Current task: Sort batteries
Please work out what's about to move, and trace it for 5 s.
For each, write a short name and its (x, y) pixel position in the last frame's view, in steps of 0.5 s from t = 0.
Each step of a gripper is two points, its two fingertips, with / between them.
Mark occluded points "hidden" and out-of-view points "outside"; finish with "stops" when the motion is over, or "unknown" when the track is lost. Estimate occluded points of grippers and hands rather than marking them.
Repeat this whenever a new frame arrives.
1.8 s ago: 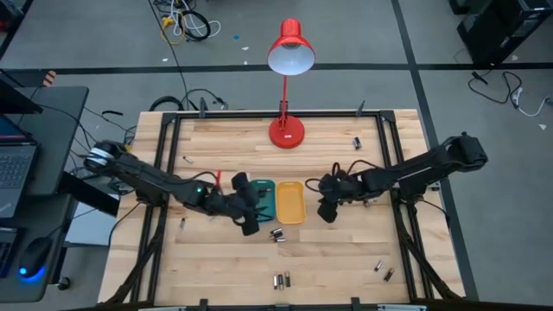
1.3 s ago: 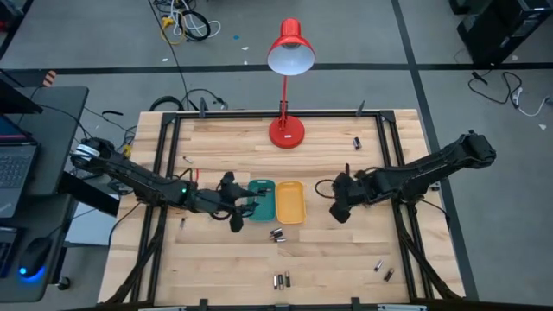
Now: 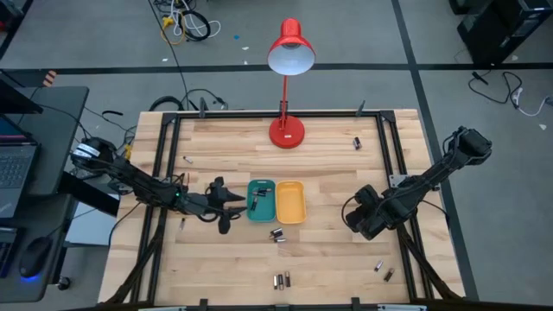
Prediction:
robot's right gripper: (358, 212)/(364, 208) (362, 207)/(368, 203) (363, 207)/(369, 204) (361, 207)/(364, 205) (325, 203)/(326, 201) (284, 200)/(285, 198) (268, 205)/(269, 202) (269, 190)/(272, 183) (310, 150)/(315, 145) (342, 142)/(346, 140) (358, 143)/(363, 142)

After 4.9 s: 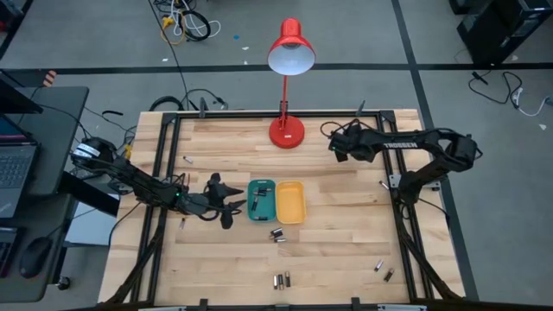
black battery: hidden hidden hidden hidden hidden hidden hidden hidden hidden (283, 169) (264, 183)
robot's left gripper: (244, 192)/(247, 201) (245, 191)/(247, 200) (244, 191)/(247, 200) (244, 191)/(247, 200) (244, 191)/(247, 200) (244, 191)/(247, 200) (244, 191)/(247, 199) (242, 187)/(246, 195) (243, 180)/(247, 188) (246, 180)/(249, 189) (256, 191)/(258, 202)
robot's right gripper: (358, 145)/(363, 143) (354, 140)/(359, 139) (355, 143)/(359, 142) (352, 148)/(357, 147) (345, 164)/(350, 162) (346, 162)/(352, 159) (349, 164)/(354, 162) (350, 163)/(351, 163) (313, 154)/(314, 153) (284, 172)/(285, 170) (255, 190)/(255, 188)

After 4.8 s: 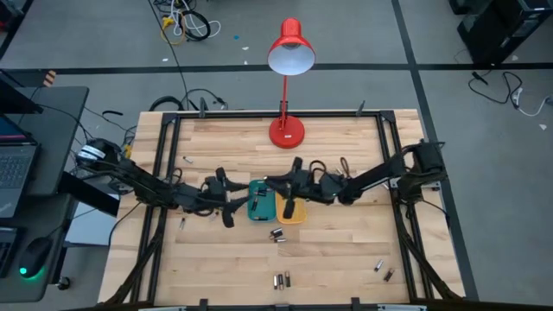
black battery: (266, 180) (261, 188) (257, 196) (257, 201) (261, 205) (265, 209) (266, 211) stops
robot's left gripper: (251, 187)/(253, 197) (259, 190)/(261, 201) (260, 197)/(261, 201) (260, 200)/(261, 203) (258, 199)/(259, 202) (258, 199)/(259, 205) (260, 198)/(261, 203) (260, 196)/(261, 201) (260, 205)/(260, 211) stops
robot's right gripper: (265, 181)/(265, 178) (253, 197)/(253, 194) (253, 198)/(253, 195) (256, 196)/(257, 191) (269, 190)/(278, 180) (287, 185)/(298, 177) (321, 162)/(331, 156) (307, 205)/(307, 197) (312, 226)/(312, 221) (334, 251)/(334, 247) (349, 255)/(350, 251)

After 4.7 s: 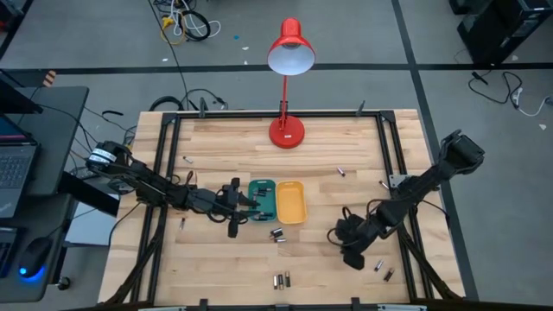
robot's right gripper: (341, 253)/(342, 250) (360, 263)/(361, 260) (379, 270)/(384, 269) (389, 273)/(395, 272) (392, 276)/(393, 271) (404, 274)/(402, 267) (398, 281)/(394, 263) (396, 278)/(393, 265) (394, 271)/(394, 270) (398, 277)/(398, 274) (398, 283)/(393, 270)

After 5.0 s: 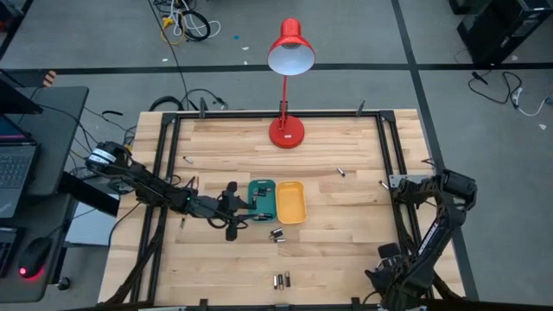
black and copper battery: hidden hidden hidden hidden (286, 211) (273, 203) (267, 205) (269, 205) stops
robot's left gripper: (257, 209)/(257, 216) (256, 208)/(257, 215) (256, 208)/(257, 214) (260, 209)/(260, 216) (261, 207)/(259, 220) (266, 202)/(265, 216) (268, 200)/(268, 212) (268, 204)/(268, 208) (262, 192)/(264, 196) (260, 189)/(263, 198) (261, 188)/(264, 198)
robot's right gripper: (398, 283)/(393, 270) (394, 281)/(391, 272) (392, 278)/(391, 276) (356, 258)/(356, 256) (294, 219)/(295, 217) (272, 206)/(272, 204) (263, 208)/(264, 206) (264, 210)/(266, 206) (279, 208)/(285, 196) (308, 182)/(317, 172) (345, 174)/(352, 166)

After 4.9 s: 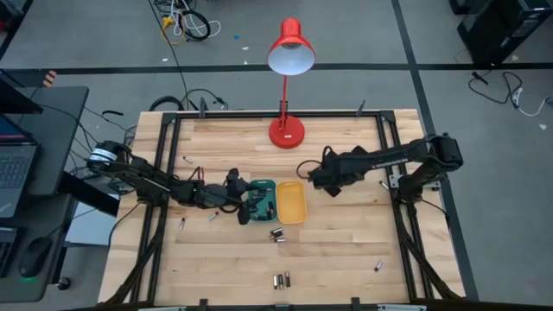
robot's right gripper: (341, 173)/(349, 165) (338, 169)/(344, 163) (340, 175)/(344, 170) (340, 178)/(341, 177) (323, 188)/(324, 187) (316, 194)/(316, 193) (304, 196)/(305, 195) (293, 196)/(295, 192) (312, 192)/(315, 187) (361, 179)/(363, 176) (381, 186)/(384, 178)

